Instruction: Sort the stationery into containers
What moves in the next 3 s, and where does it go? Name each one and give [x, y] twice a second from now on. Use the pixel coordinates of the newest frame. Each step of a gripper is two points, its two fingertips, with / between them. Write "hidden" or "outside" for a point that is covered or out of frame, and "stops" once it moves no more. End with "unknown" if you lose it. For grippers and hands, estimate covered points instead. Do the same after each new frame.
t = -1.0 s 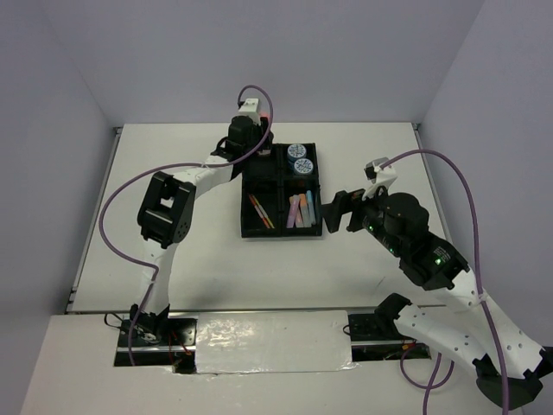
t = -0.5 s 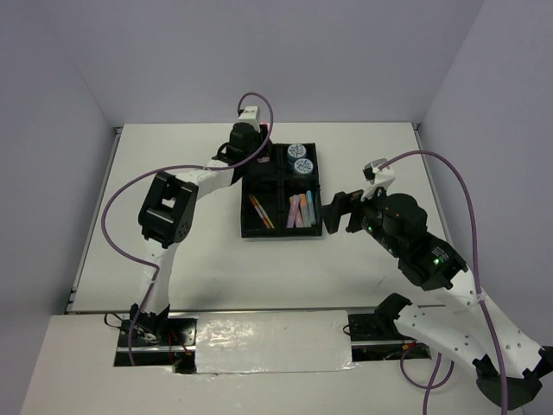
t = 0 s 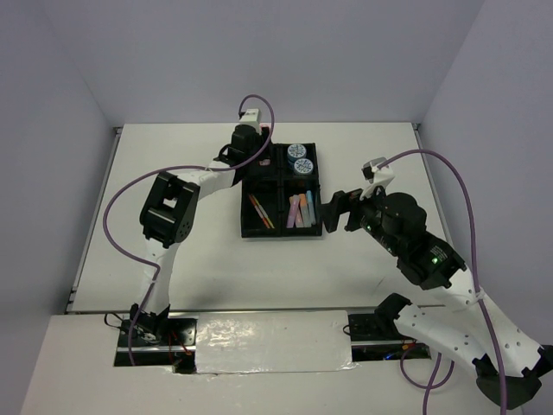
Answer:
pink-capped crayon tube: [264, 146] [264, 162] [260, 163] [261, 163] stops
robot's left gripper: [258, 146]/[273, 146] [254, 148]/[276, 147] [237, 121]/[265, 118] [146, 184]/[178, 171] [115, 220]/[149, 209] stops
robot's right gripper: [317, 204]/[347, 195] [317, 204]/[347, 194] [323, 199]/[354, 192] [366, 188]/[403, 189] [404, 206]/[440, 211] [402, 213]/[437, 217] [397, 213]/[432, 217]

